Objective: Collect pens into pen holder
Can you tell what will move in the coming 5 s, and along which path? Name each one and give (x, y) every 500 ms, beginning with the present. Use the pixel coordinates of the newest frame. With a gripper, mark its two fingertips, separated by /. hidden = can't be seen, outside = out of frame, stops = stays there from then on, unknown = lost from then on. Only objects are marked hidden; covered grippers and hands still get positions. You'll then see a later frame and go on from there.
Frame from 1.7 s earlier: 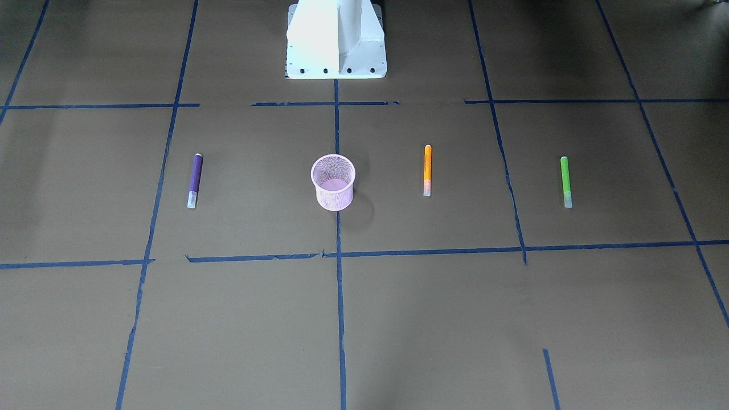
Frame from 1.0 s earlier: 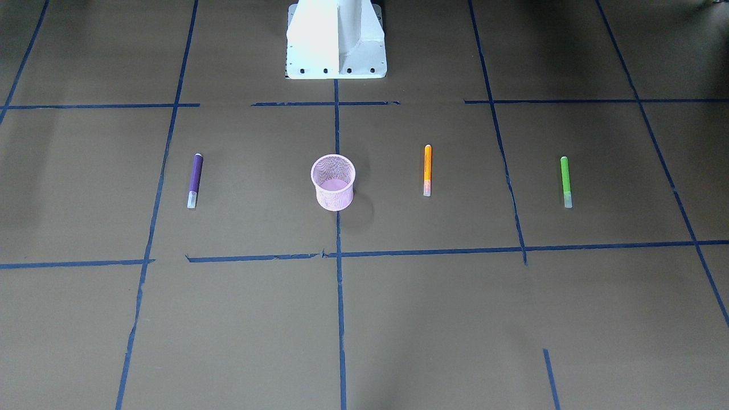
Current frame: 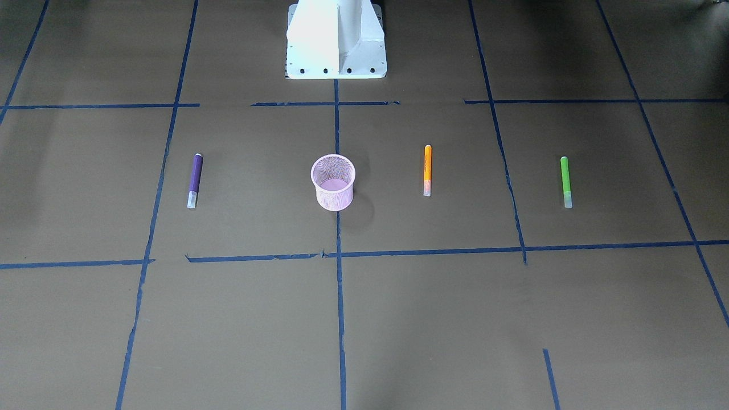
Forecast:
green highlighter pen: (566, 182) (566, 182) (566, 182) (566, 182) (566, 182) (568, 182) (560, 183) (542, 184) (524, 185) (476, 174) (414, 157)
robot's left gripper: outside (703, 136)/(664, 127) (639, 184)/(602, 172) (600, 194)/(564, 184) (587, 192)/(559, 185) (584, 193)/(561, 187) (574, 191)/(568, 190) (563, 191)/(557, 189) (522, 192)/(515, 189) (465, 172)/(457, 169) (401, 154)/(392, 152)

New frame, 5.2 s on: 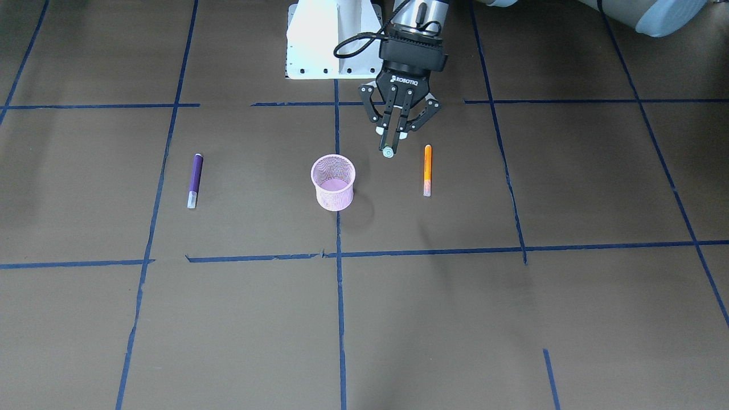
green highlighter pen: (388, 150) (369, 165) (349, 179) (340, 184) stops
robot's left gripper: (388, 153)/(380, 152) (353, 166)/(345, 165) (346, 167)/(336, 166) (352, 162)/(317, 156) (357, 153)/(311, 143) (388, 172)/(343, 163) (405, 180)/(362, 172) stops

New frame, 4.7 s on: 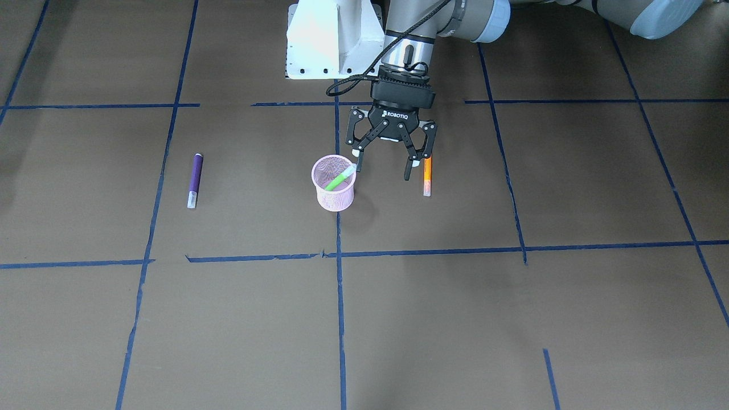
yellow highlighter pen: hidden hidden hidden hidden hidden (117, 184) (225, 161) (281, 144) (319, 128) (322, 135) (326, 142)
robot's left gripper: (404, 179)/(360, 171) (404, 179)/(360, 171) (403, 179)/(360, 171) (404, 179)/(360, 171) (404, 179)/(360, 171) (404, 180)/(361, 172) (420, 186)/(379, 179) (456, 192)/(415, 185) (462, 183)/(423, 175) (457, 167)/(420, 159) (458, 166)/(421, 156)
robot's right gripper: outside outside outside outside (4, 177)/outside (128, 187)/(119, 191) (234, 166)/(225, 171) (301, 137)/(292, 142) (328, 129)/(319, 133) (333, 139)/(324, 142) (335, 146)/(326, 149)

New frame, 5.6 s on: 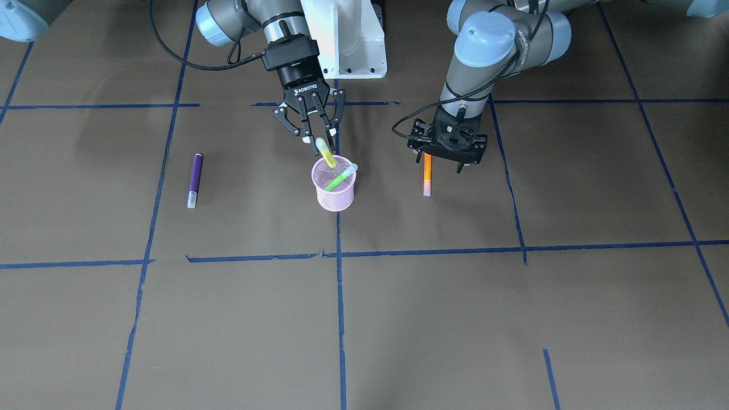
yellow highlighter pen: (326, 153) (328, 170) (330, 188) stops
orange highlighter pen: (427, 170) (427, 170) (427, 170) (427, 170) (427, 170) (427, 170) (427, 170) (424, 171) (407, 170) (375, 166) (351, 164)
robot's left gripper: (457, 171)/(420, 161) (454, 174)/(418, 165) (447, 173)/(413, 165) (440, 178)/(410, 172) (436, 182)/(412, 178) (435, 182)/(415, 179) (430, 181)/(423, 180) (428, 183)/(421, 182) (418, 179)/(409, 177) (391, 174)/(381, 171) (348, 169)/(339, 165)
robot's right gripper: (338, 150)/(315, 157) (347, 132)/(302, 149) (297, 147)/(250, 164) (240, 151)/(192, 162) (216, 146)/(169, 150) (204, 142)/(157, 145) (203, 144)/(157, 146) (197, 144)/(153, 146) (197, 149)/(154, 151) (200, 157)/(157, 159) (202, 166)/(160, 169)

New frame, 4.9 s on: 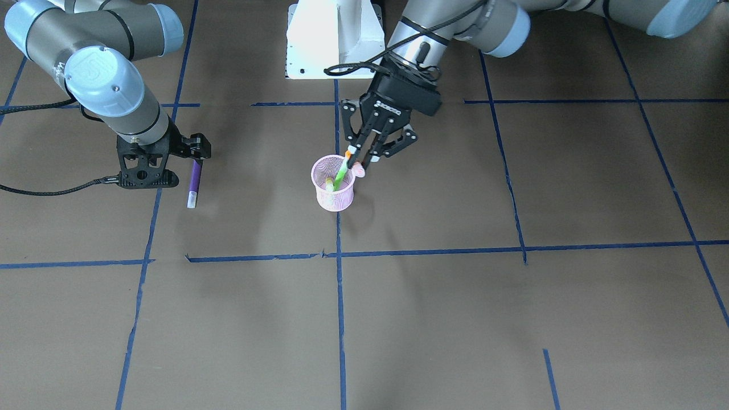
orange highlighter pen: (353, 163) (346, 166) (339, 168) (335, 178) (333, 187) stops
robot's left gripper: (358, 171)/(349, 167) (343, 170)/(334, 166) (341, 169)/(333, 165) (346, 171)/(326, 163) (359, 170)/(319, 152) (390, 191)/(350, 178) (403, 197)/(363, 185) (403, 197)/(364, 186) (402, 196)/(363, 183) (401, 192)/(361, 179) (403, 189)/(362, 176)
robot's right gripper: (201, 163)/(159, 165) (204, 171)/(163, 174) (205, 171)/(163, 174) (205, 171)/(163, 174) (206, 175)/(165, 177) (214, 183)/(175, 186) (214, 185)/(177, 188) (212, 185)/(177, 186) (211, 186)/(177, 186) (212, 184)/(182, 184) (200, 185)/(192, 185)

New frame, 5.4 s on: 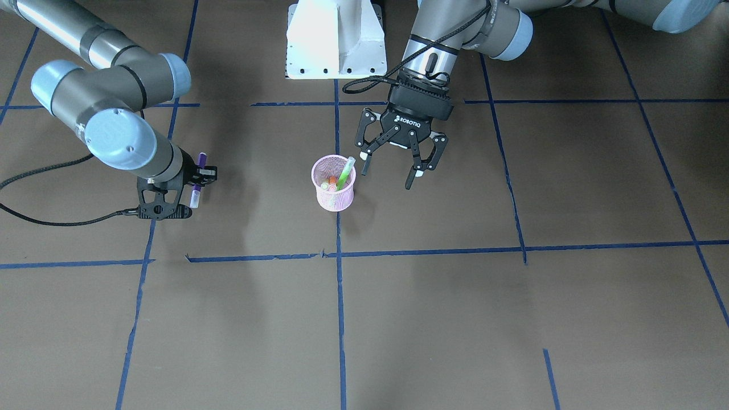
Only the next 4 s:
purple highlighter pen: (198, 180) (230, 166) (262, 152) (297, 154) (327, 159) (328, 170) (329, 182) stops
robot's left gripper: (405, 188)/(364, 175) (411, 188)/(372, 175) (454, 202)/(415, 191) (536, 207)/(497, 200) (591, 206)/(550, 199) (604, 206)/(563, 199) (614, 203)/(573, 197) (653, 197)/(610, 192) (709, 186)/(666, 179)
robot's right gripper: (205, 183)/(197, 183) (216, 168)/(207, 168) (263, 151)/(254, 152) (313, 144)/(304, 145) (334, 159)/(326, 160) (333, 163)/(321, 164) (328, 139)/(294, 143) (257, 147)/(209, 153) (99, 180)/(43, 186)

